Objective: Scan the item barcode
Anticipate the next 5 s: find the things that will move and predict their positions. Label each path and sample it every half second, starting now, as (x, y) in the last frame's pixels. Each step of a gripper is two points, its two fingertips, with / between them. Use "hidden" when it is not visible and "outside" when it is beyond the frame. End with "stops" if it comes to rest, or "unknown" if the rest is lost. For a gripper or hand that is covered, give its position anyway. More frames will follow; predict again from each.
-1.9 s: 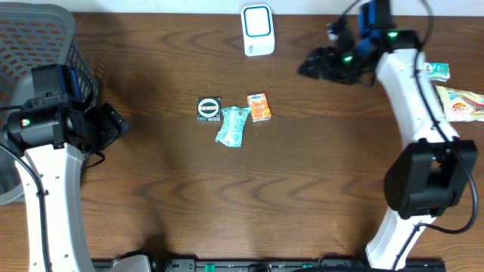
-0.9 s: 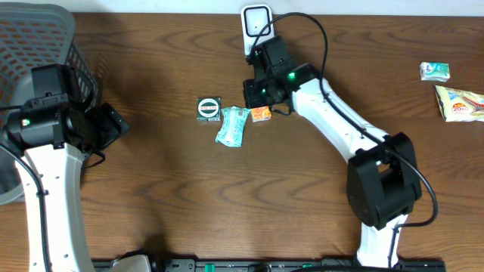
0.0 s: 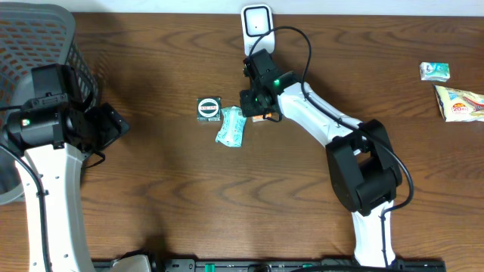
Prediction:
small orange packet: (260, 108) (281, 116) (283, 115) (283, 115) (283, 115) (283, 115) (285, 118) (295, 126) (301, 130) stops
robot's right gripper: (249, 106)/(249, 106) (275, 122)/(275, 122) (309, 119)/(309, 119) (288, 109)/(288, 109) (259, 109)/(265, 110) (265, 91)/(265, 91) (272, 94)/(273, 94) (284, 130)/(284, 130) (286, 134)/(287, 134) (270, 103)/(306, 101) (304, 100)/(341, 103)

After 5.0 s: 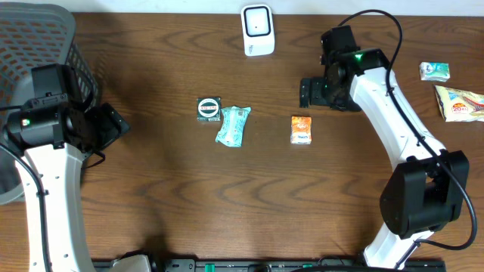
small orange packet: (301, 130) (301, 130) (301, 130) (301, 130) (301, 130) (301, 130) (301, 130) (301, 130) (296, 130) (288, 130) (281, 128)
robot's right gripper: (304, 100)/(341, 103) (313, 98)/(349, 99) (295, 111)/(327, 112) (302, 110)/(334, 113) (303, 110)/(334, 113) (298, 117)/(323, 120) (295, 127)/(315, 129) (296, 128)/(313, 130) (297, 130)/(303, 130) (292, 136)/(292, 136) (280, 125)/(280, 125)

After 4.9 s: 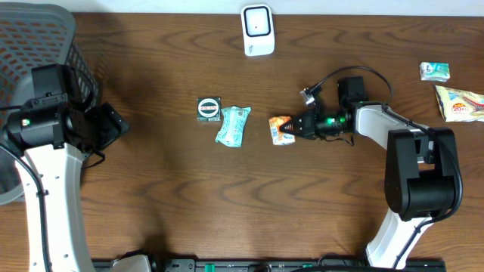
small orange packet: (281, 130) (278, 119) (282, 100) (278, 97) (274, 98) (270, 99) (269, 107) (274, 124) hidden hidden hidden
robot's right gripper: (281, 128)/(281, 128) (278, 117)/(278, 117) (282, 97)/(282, 97) (276, 95)/(276, 95) (275, 95)/(275, 95) (267, 98)/(267, 98) (268, 107)/(268, 107) (276, 125)/(276, 125) (281, 91)/(281, 91) (279, 35)/(279, 34) (263, 10)/(263, 9)

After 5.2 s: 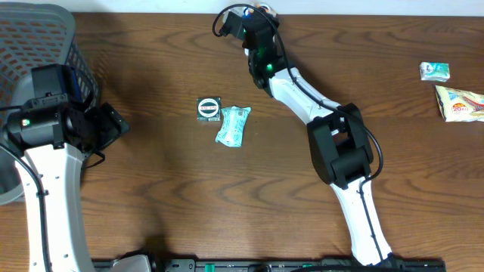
robot's right gripper: (261, 11)/(261, 11) (262, 13)/(262, 13) (265, 12)/(265, 11) (268, 6)/(268, 5) outside (444, 42)/(445, 42) (442, 65)/(459, 70) (427, 55)/(445, 60) (345, 42)/(362, 48) (262, 77)/(288, 76) (240, 95)/(262, 96)

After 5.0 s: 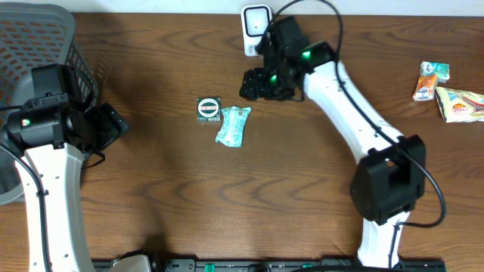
light teal wipes pouch: (233, 126) (233, 126) (233, 126) (233, 126) (233, 126) (233, 126) (233, 126) (229, 127) (226, 127) (227, 120) (225, 110)
robot's right gripper: (240, 95)/(262, 96) (237, 111)/(259, 112) (245, 109)/(279, 111) (262, 99)/(296, 105) (255, 107)/(283, 114) (233, 122)/(254, 128) (232, 123)/(245, 127) (225, 129)/(235, 131) (227, 132)/(228, 132) (231, 132)/(232, 132) (226, 103)/(226, 102)

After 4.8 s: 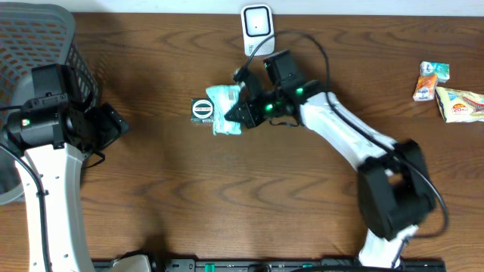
light teal wipes pouch: (225, 110) hidden hidden hidden hidden hidden (291, 131) stops
robot's right gripper: (227, 114)/(227, 114) (233, 99)/(233, 99) (290, 103)/(290, 103) (319, 116)/(319, 116) (297, 136)/(307, 130) (269, 135)/(285, 125) (304, 108)/(331, 104) (305, 114)/(325, 114) (289, 128)/(300, 127) (288, 129)/(297, 128) (288, 130)/(296, 129)

